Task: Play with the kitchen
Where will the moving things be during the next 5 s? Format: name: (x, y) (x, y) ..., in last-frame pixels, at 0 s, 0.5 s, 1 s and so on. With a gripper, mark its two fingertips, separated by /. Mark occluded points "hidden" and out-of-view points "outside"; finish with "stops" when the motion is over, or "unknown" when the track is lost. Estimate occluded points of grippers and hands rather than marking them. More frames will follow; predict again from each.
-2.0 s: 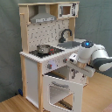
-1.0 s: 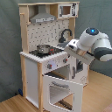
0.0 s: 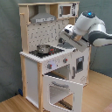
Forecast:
gripper: (64, 44)/(73, 51) (62, 42)/(71, 48) (60, 39)/(68, 45) (58, 39)/(65, 44) (56, 39)/(63, 45) (54, 39)/(61, 45) (53, 40)/(60, 45) (52, 41)/(59, 46) (51, 44)/(58, 48) (50, 45)/(57, 49) (49, 45)/(56, 49)

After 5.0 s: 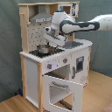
small steel pot: (43, 49) (43, 49) (43, 49) (43, 49) (44, 49) (44, 49) (45, 50) (49, 47) (54, 46) (57, 45) (58, 46)
gripper: (49, 45)/(56, 49) (47, 45)/(54, 49) (45, 46)/(52, 49) (44, 46)/(52, 49) (46, 50)/(54, 52) (49, 50)/(53, 51) (52, 50)/(52, 50) (56, 48)/(56, 48) (60, 46)/(60, 46) (63, 44)/(63, 44) (65, 46)/(65, 46)

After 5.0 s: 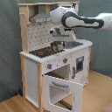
small steel pot: (58, 46) (61, 47) (63, 48) (66, 48) (68, 48) (70, 48) (72, 47) (74, 45) (77, 43) (78, 43) (76, 42)
gripper: (65, 46)/(65, 46) (68, 46)/(68, 46) (70, 46)/(70, 46) (72, 48)/(72, 48) (74, 49)/(74, 49) (76, 49)/(76, 49) (78, 47)/(78, 47) (80, 46)/(80, 46) (82, 44)/(82, 44) (83, 44)/(83, 44) (82, 44)/(82, 44)

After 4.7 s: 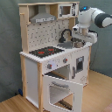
small steel pot: (78, 43) (75, 42) (74, 41) (73, 40) (72, 41) (70, 43) (69, 44) (68, 45) (67, 45) stops
gripper: (83, 44)/(83, 44) (81, 44)/(81, 44) (77, 43)/(77, 43) (76, 43)/(76, 43) (75, 43)/(75, 43) (75, 45)/(75, 45) (73, 46)/(73, 46) (72, 47)/(72, 47) (70, 47)/(70, 47) (68, 46)/(71, 47) (66, 44)/(71, 47)

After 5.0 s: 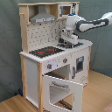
gripper: (66, 44)/(71, 47) (64, 41)/(71, 44) (66, 39)/(73, 42) (68, 38)/(75, 41) (71, 37)/(79, 40) (74, 35)/(82, 38) (77, 33)/(85, 37) (81, 31)/(89, 35) (84, 28)/(93, 33) (87, 26)/(95, 32) (90, 23)/(98, 30)

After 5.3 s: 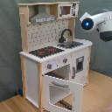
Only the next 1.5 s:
gripper: (91, 21)/(99, 28) (91, 19)/(99, 27) (91, 17)/(99, 25) (88, 17)/(96, 25)

